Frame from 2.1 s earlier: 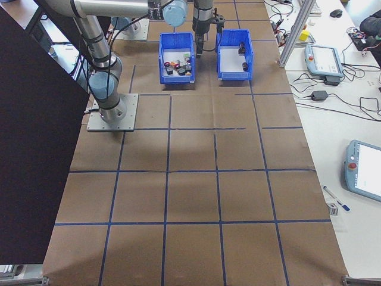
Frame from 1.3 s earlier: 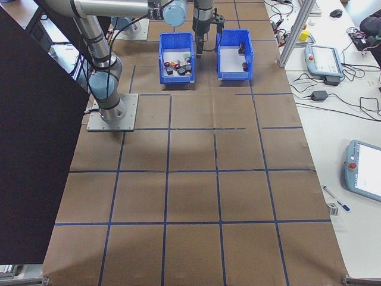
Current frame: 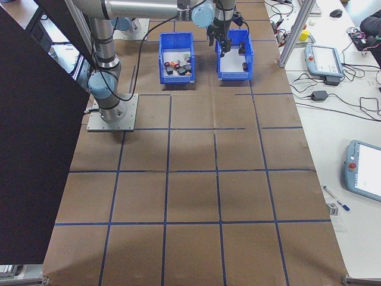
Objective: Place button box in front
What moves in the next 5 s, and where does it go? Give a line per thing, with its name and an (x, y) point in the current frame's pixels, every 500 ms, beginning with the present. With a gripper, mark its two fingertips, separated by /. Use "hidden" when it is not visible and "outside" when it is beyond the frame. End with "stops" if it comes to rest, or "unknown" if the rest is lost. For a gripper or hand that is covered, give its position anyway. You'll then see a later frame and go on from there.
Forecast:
blue bin with many buttons: (177, 58) (177, 58) (177, 58) (177, 58) (177, 58) (177, 58) (179, 56) (189, 48) (199, 40) (211, 42) (223, 48)
blue bin with two black parts: (235, 55) (235, 55) (235, 55) (235, 55) (238, 53) (241, 52) (244, 53) (248, 65) (253, 77) (244, 86) (228, 93)
left gripper: (223, 55)/(211, 46) (231, 43)/(214, 38) (232, 38)/(215, 36) (232, 36)/(217, 35) (231, 37)/(220, 36) (229, 38)/(223, 38) (229, 41)/(226, 41) (232, 53)/(230, 53) (236, 65)/(233, 65) (226, 73)/(224, 73) (211, 81)/(208, 81)
right gripper: outside outside outside (173, 33)/(159, 28) (171, 38)/(159, 35) (168, 44)/(159, 42) (168, 47)/(160, 47) (177, 37)/(172, 37) (186, 28)/(183, 28) (197, 30)/(195, 30) (208, 40)/(206, 40)

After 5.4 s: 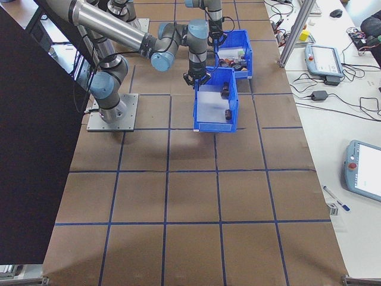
blue bin with two black parts: (215, 99) (211, 99) (206, 98) (203, 98) (195, 94) (186, 90) (183, 83) (182, 75) (181, 68) (181, 64) (182, 64)
left gripper: (198, 87)/(195, 87) (193, 86)/(191, 86) (189, 86)/(186, 86) (185, 85)/(183, 85) (178, 82)/(175, 82) (170, 78)/(168, 78) (167, 72)/(165, 72) (167, 64)/(164, 64) (166, 57)/(164, 57) (167, 54)/(164, 54) (168, 53)/(165, 53)
right gripper: (218, 47)/(215, 47) (218, 47)/(216, 47) (219, 48)/(216, 48) (222, 48)/(213, 48) (219, 38)/(209, 35) (215, 26)/(205, 22) outside outside outside outside outside

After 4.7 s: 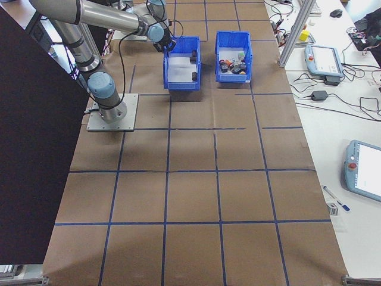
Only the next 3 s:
left gripper: (167, 53)/(165, 53) (168, 54)/(165, 54) (176, 47)/(162, 48) (191, 48)/(175, 49) (198, 50)/(186, 52) (201, 50)/(193, 54) (204, 50)/(201, 56)

